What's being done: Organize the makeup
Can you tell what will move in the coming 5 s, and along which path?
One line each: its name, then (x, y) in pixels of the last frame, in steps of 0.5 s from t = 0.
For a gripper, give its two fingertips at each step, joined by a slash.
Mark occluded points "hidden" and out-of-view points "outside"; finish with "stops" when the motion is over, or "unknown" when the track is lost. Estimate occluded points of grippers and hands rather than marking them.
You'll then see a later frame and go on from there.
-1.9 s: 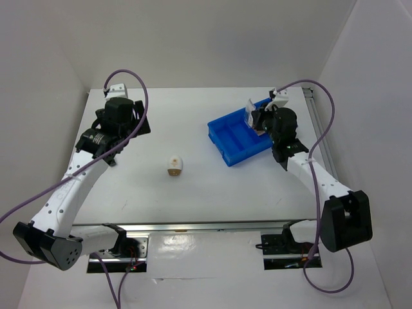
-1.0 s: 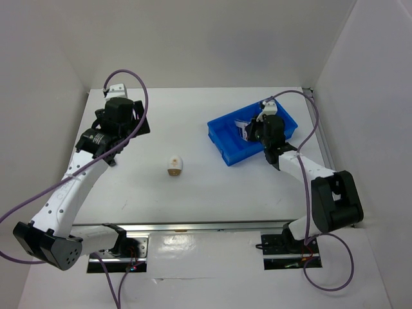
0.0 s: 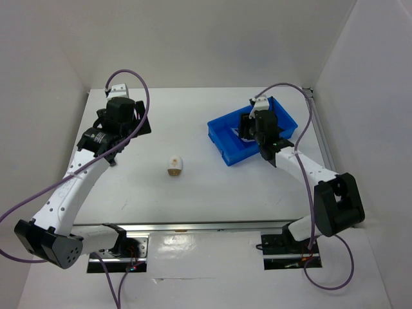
white bottle with tan cap: (175, 165) (175, 165) (175, 165) (175, 165) (175, 165) (175, 165) (175, 166) (173, 167) (174, 167) (176, 164) (199, 141)
robot's left gripper: (119, 128)/(144, 123) (119, 128)/(144, 123) (119, 128)/(144, 123) (119, 128)/(144, 123) (119, 128)/(144, 123) (101, 129)/(126, 119) (103, 129)/(128, 119) stops
robot's right gripper: (238, 126)/(250, 124) (231, 136)/(238, 132) (250, 133)/(250, 133) (247, 142)/(247, 142) (212, 119)/(229, 116) (175, 162)/(192, 156) (163, 166)/(181, 160) (166, 168)/(183, 161) (166, 170)/(181, 164) (169, 168)/(181, 163) (187, 135)/(201, 131)

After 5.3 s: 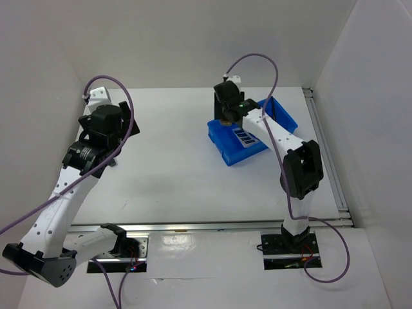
white bottle with tan cap: (226, 116) (227, 129) (225, 137) stops
clear vial with black cap: (109, 156) (109, 156) (109, 156) (109, 156) (109, 156) (111, 156) (123, 150) (173, 136) (214, 129) (228, 138) (231, 145)
robot's left gripper: (105, 130)/(130, 121) (116, 135)/(140, 129) (124, 136)/(146, 130) (98, 138)/(117, 127) (97, 151)/(113, 140) (103, 154)/(110, 149) (118, 147)/(126, 142) (171, 129)/(180, 127) (214, 120)/(221, 117) (231, 124)/(238, 120) (229, 126)/(243, 120)
robot's right gripper: (220, 114)/(234, 114) (222, 129)/(236, 128) (219, 131)/(235, 130) (218, 121)/(235, 120) (213, 122)/(230, 121) (214, 122)/(232, 121) (213, 120)/(231, 120) (222, 124)/(241, 125) (246, 125)/(265, 130) (249, 124)/(268, 129) (251, 124)/(271, 129)

